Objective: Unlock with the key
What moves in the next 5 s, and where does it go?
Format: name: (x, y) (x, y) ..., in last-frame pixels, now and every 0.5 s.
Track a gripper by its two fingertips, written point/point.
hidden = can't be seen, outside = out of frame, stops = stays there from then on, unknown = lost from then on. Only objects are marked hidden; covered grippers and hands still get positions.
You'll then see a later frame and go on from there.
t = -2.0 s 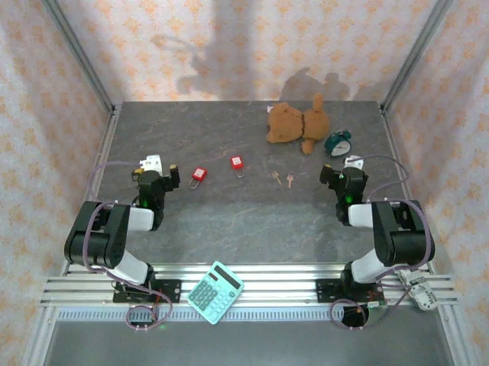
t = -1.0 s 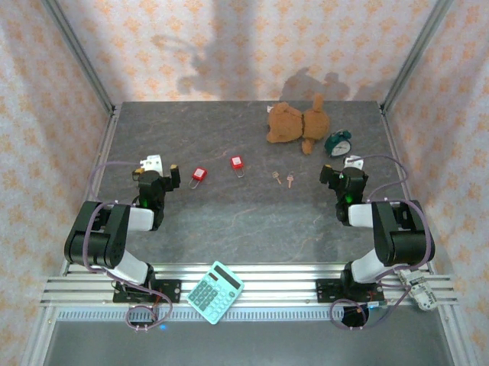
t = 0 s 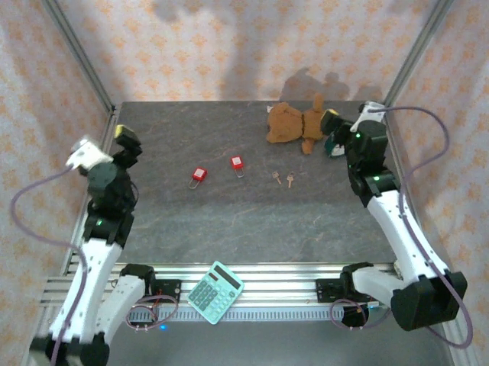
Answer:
red padlock: (198, 177) (198, 177) (198, 177) (198, 177) (198, 178) (199, 178) (203, 181) (208, 186) (214, 191) (238, 205) (243, 204)
robot's left gripper: (93, 149)/(119, 129) (117, 173)/(136, 157) (179, 174)/(197, 173) (191, 170)/(208, 171) (190, 176)/(204, 177) (190, 178)/(208, 179) (191, 174)/(203, 175) (193, 176)/(202, 177) (208, 185)/(217, 187) (234, 202)/(243, 204) (230, 189)/(253, 196)
robot's right gripper: (332, 114)/(361, 122) (295, 160)/(317, 168) (290, 172)/(310, 179) (288, 171)/(309, 178) (288, 170)/(309, 177) (288, 171)/(309, 178) (289, 170)/(310, 177) (289, 170)/(310, 177) (290, 169)/(311, 176) (291, 169)/(312, 176) (285, 169)/(306, 175)

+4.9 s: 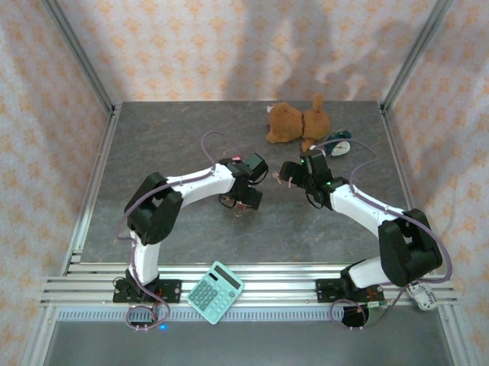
small metal key: (290, 180) (290, 180) (290, 180) (290, 180) (290, 180) (287, 178) (285, 177) (285, 175) (284, 175) (282, 179) (281, 183)
robot's left gripper: (231, 196)/(252, 203) (216, 150)/(241, 152) (194, 154)/(220, 148) (204, 196)/(223, 192) (204, 198)/(222, 193) (205, 198)/(223, 193) (206, 199)/(224, 194) (234, 193)/(256, 200) (257, 189)/(276, 205) (270, 180)/(285, 196) (271, 182)/(281, 192)
robot's right gripper: (287, 169)/(308, 176) (281, 151)/(303, 156) (289, 165)/(298, 166) (295, 173)/(303, 174) (291, 174)/(296, 175) (290, 172)/(290, 172) (288, 169)/(288, 169) (287, 167)/(287, 167) (288, 168)/(288, 168) (284, 176)/(284, 176) (284, 178)/(284, 178)

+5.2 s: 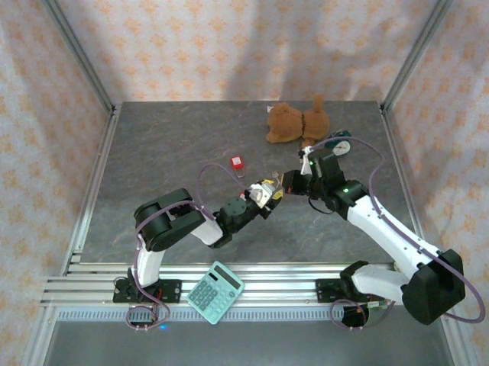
small metal key: (280, 185) (280, 185) (269, 184) (259, 184) (257, 189) (263, 199) (264, 193) (264, 194) (272, 188) (280, 184) (286, 182)
robot's left gripper: (273, 182)/(281, 190) (278, 186)/(279, 187) (275, 190)/(275, 190) (264, 182)/(264, 182) (257, 205)/(258, 205) (264, 203)/(264, 203) (266, 199)/(266, 199) (265, 200)/(266, 201) (227, 187)/(244, 192) (185, 185)/(208, 179) (202, 179)/(225, 179)
robot's right gripper: (283, 179)/(283, 179) (284, 180)/(284, 180) (284, 183)/(284, 183) (280, 172)/(289, 174) (275, 179)/(285, 182) (263, 185)/(269, 186) (262, 187)/(265, 188) (264, 188)/(264, 188) (276, 178)/(277, 178) (287, 179)/(287, 179) (298, 177)/(298, 177)

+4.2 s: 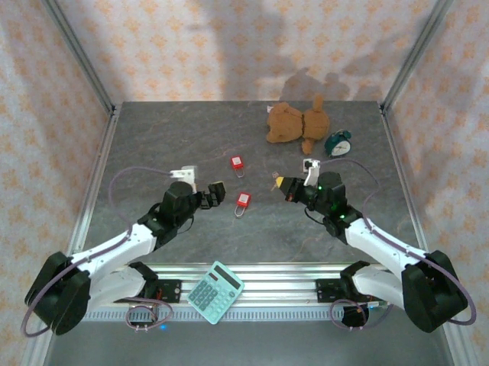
small metal key: (276, 185) (282, 183) (288, 181) stops
robot's left gripper: (196, 185)/(221, 183) (191, 182)/(212, 178) (208, 180)/(231, 183) (217, 186)/(240, 192) (230, 192)/(248, 200) (233, 202)/(247, 208) (230, 198)/(244, 203) (230, 197)/(241, 202) (230, 197)/(240, 202) (231, 198)/(239, 203) (238, 200)/(246, 205)
robot's right gripper: (280, 180)/(280, 180) (294, 176)/(294, 176) stops

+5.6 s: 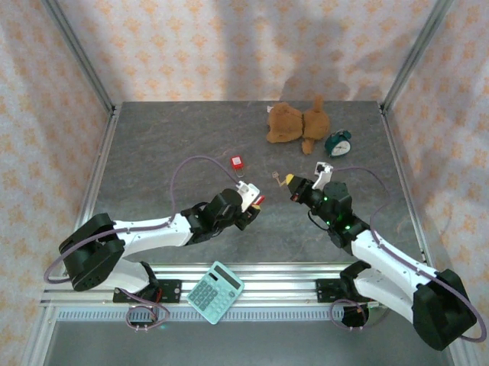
red padlock: (254, 204) (254, 199) (257, 192) (269, 199) (277, 203) (277, 201) hidden hidden hidden hidden hidden
small metal key: (285, 182) (284, 184) (284, 177) (283, 176) (289, 184) (292, 189) (297, 187) (301, 184) (305, 182) stops
robot's left gripper: (249, 199)/(257, 206) (248, 197)/(257, 204) (253, 192)/(261, 198) (266, 198)/(273, 205) (273, 201)/(279, 208) (272, 198)/(278, 205) (270, 198)/(276, 204) (254, 201)/(259, 208) (246, 223)/(251, 229) (247, 220)/(255, 230) (248, 214)/(259, 226)
robot's right gripper: (290, 177)/(290, 177) (290, 179)/(290, 179) (290, 171)/(290, 171) (287, 170)/(287, 170) (297, 178)/(297, 178) (296, 185)/(296, 185) (299, 183)/(299, 183) (311, 177)/(311, 177) stops

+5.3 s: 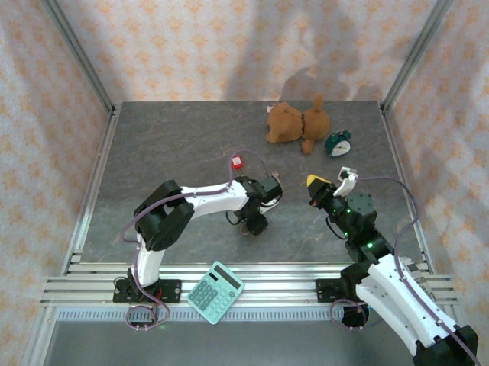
red padlock: (252, 224) (250, 224) (249, 223) (248, 223) (246, 221) (255, 215) (259, 211) (262, 208) (262, 205) stops
small metal key: (308, 181) (308, 181) (308, 182) (307, 182) (307, 182) (296, 187) (287, 190) (279, 192) (273, 194) (271, 194) (269, 194)
robot's left gripper: (246, 218)/(256, 229) (250, 214)/(260, 224) (249, 215)/(258, 224) (244, 219)/(252, 227) (245, 218)/(251, 225) (254, 205)/(260, 212) (262, 200)/(268, 208) (263, 199)/(269, 207) (263, 199)/(268, 207) (259, 200)/(265, 207) (257, 199)/(264, 206)
robot's right gripper: (311, 177)/(311, 177) (311, 177)/(311, 177) (311, 178)/(311, 178) (311, 179)/(311, 179) (311, 179)/(311, 179) (300, 183)/(300, 183) (284, 188)/(284, 188) (281, 189)/(281, 189) (278, 188)/(278, 188) (274, 189)/(274, 189) (272, 189)/(272, 189)

